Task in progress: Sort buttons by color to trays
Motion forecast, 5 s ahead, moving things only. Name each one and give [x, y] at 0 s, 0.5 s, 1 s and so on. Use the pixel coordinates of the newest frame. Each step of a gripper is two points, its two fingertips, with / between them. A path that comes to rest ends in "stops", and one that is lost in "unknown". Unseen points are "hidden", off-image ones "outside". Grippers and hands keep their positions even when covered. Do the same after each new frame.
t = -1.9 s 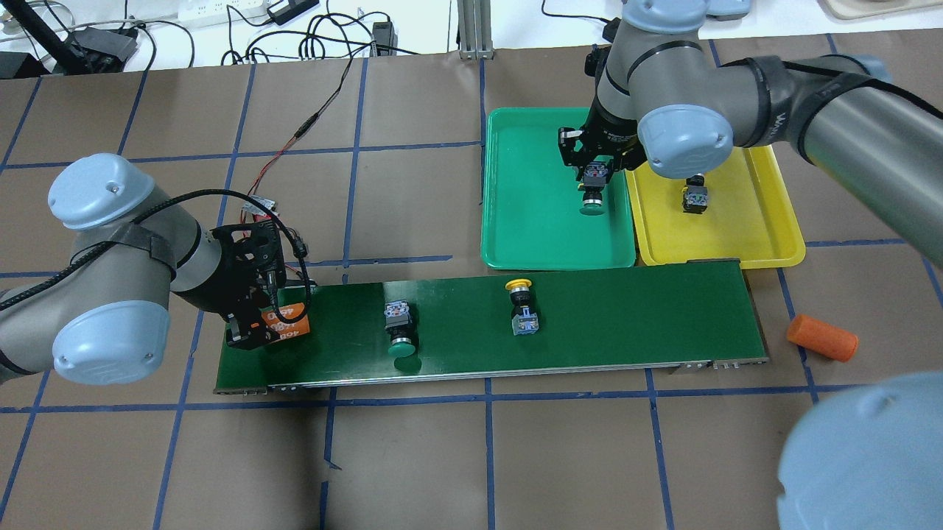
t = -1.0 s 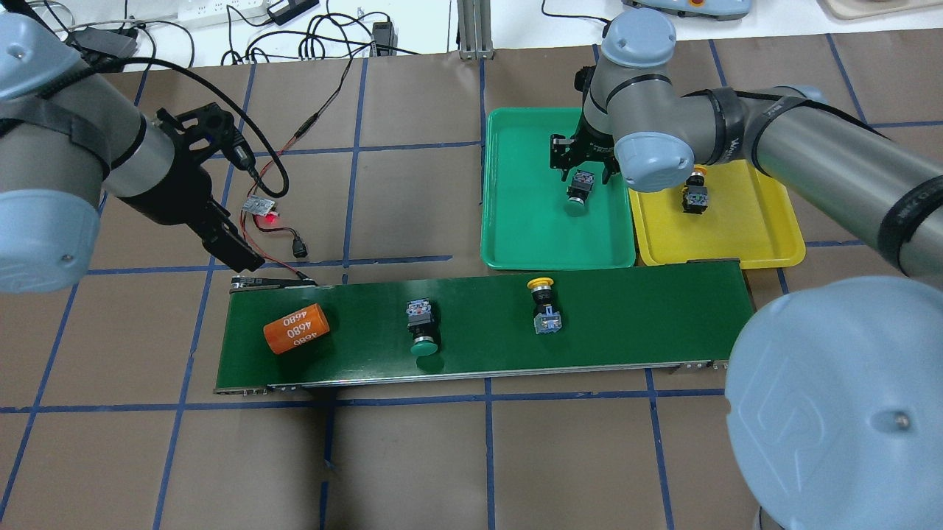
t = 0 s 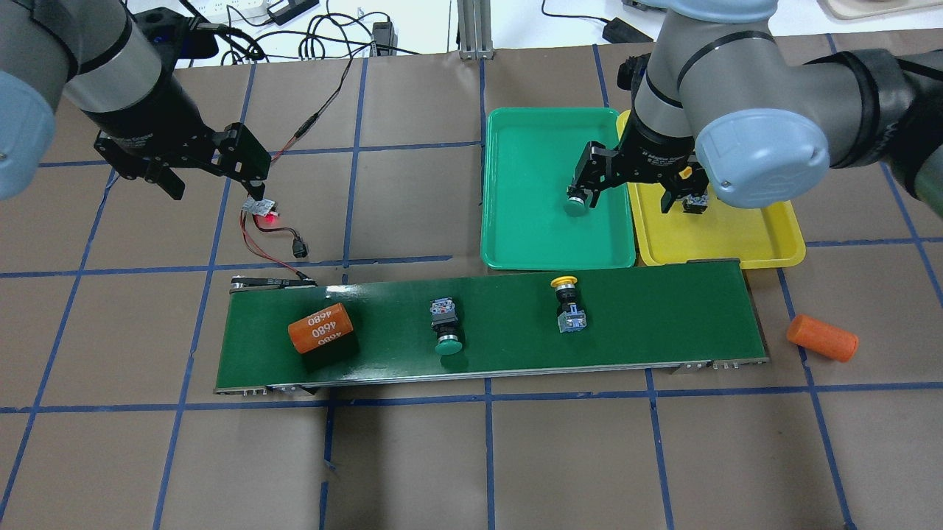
green push button: [445, 325] [457, 325] [468, 324] [481, 324] [493, 323] [505, 322] [517, 322] [529, 321] [541, 320] [554, 318] [566, 318]
yellow push button: [567, 303] [580, 303] [593, 302] [605, 302] [616, 287] [655, 214] [690, 177] [719, 157] [721, 166] [723, 175] hidden
orange cylinder marked 4680: [320, 327] [332, 326] [343, 326] [355, 325] [366, 324] [378, 324] [390, 323] [402, 322] [415, 322] [427, 321] [440, 320]
robot's right gripper: [595, 200]/[661, 206] [588, 260]/[651, 265] [571, 282]/[630, 289] [577, 304]/[633, 310] [598, 303]/[618, 305] [639, 220]/[660, 225] [671, 153]/[691, 156] [705, 160]/[725, 162] [698, 157]/[751, 160] [690, 154]/[753, 162] [641, 225]/[709, 228]

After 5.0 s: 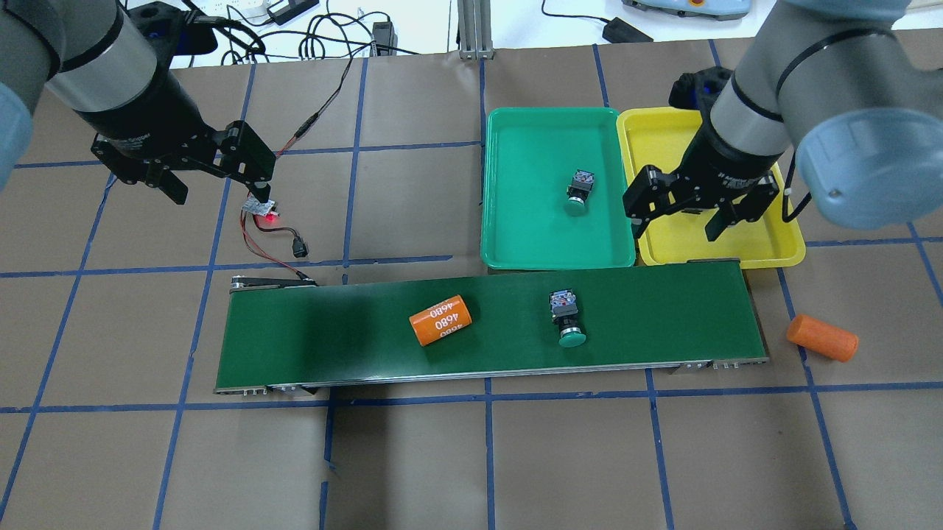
green push button: [567, 318] [580, 317] [592, 317] [605, 316] [614, 312] [614, 267] [607, 189] [602, 169] [596, 199] stops
orange cylinder marked 4680: [441, 319] [452, 319] [464, 319] [476, 317] [488, 317] [502, 316] [515, 315] [527, 314] [540, 314] [552, 313] [564, 312]
robot's right gripper: [638, 231]/[707, 234] [609, 277]/[673, 281] [585, 293]/[646, 296] [580, 304]/[636, 306] [593, 310]/[623, 311] [597, 275]/[623, 276] [593, 175]/[619, 176] [586, 163]/[610, 165] [585, 169]/[629, 174] [591, 150]/[649, 157] [615, 149]/[687, 157]

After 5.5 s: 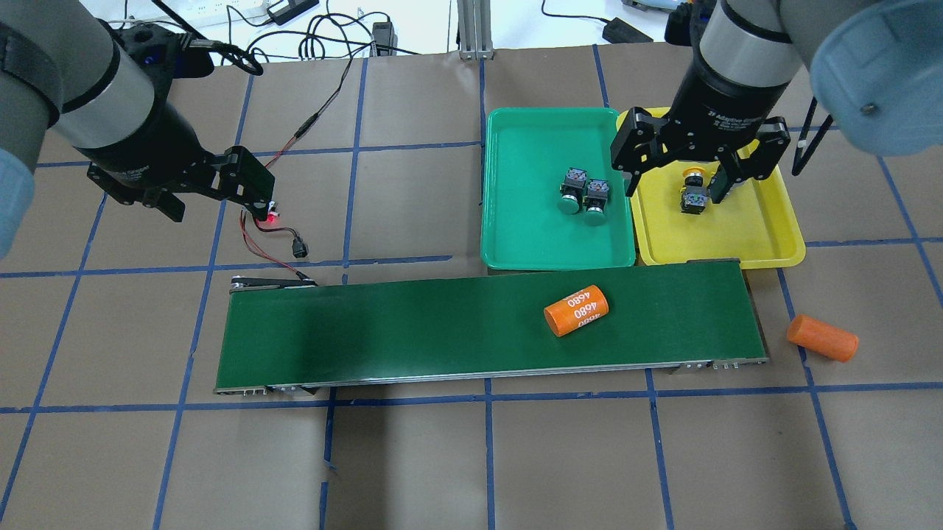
orange cylinder marked 4680: [576, 311] [588, 309] [600, 308] [612, 308] [625, 307] [636, 306] [648, 305] [662, 304] [674, 303] [686, 302] [697, 302]
robot's left gripper: [186, 214]/[262, 213] [180, 199]/[257, 197] [175, 194]/[252, 192] [175, 195]/[252, 192] [181, 200]/[257, 197] [186, 204]/[261, 201] [193, 206]/[266, 203] [192, 205]/[265, 202] [195, 202]/[268, 199] [194, 192]/[267, 190] [186, 184]/[261, 183]
robot's right gripper: [631, 189]/[710, 195] [637, 219]/[714, 221] [658, 211]/[740, 209] [660, 210]/[742, 209] [660, 213]/[741, 211] [658, 215]/[739, 213] stops

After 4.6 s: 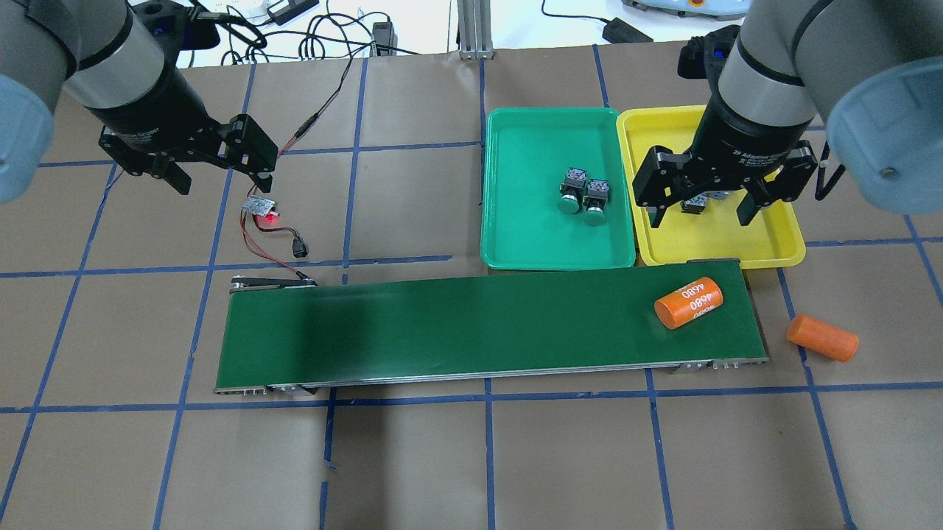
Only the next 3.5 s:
orange cylinder marked 4680: [688, 302] [700, 302] [712, 301] [724, 300] [737, 299] [755, 298] [781, 294] [806, 292]

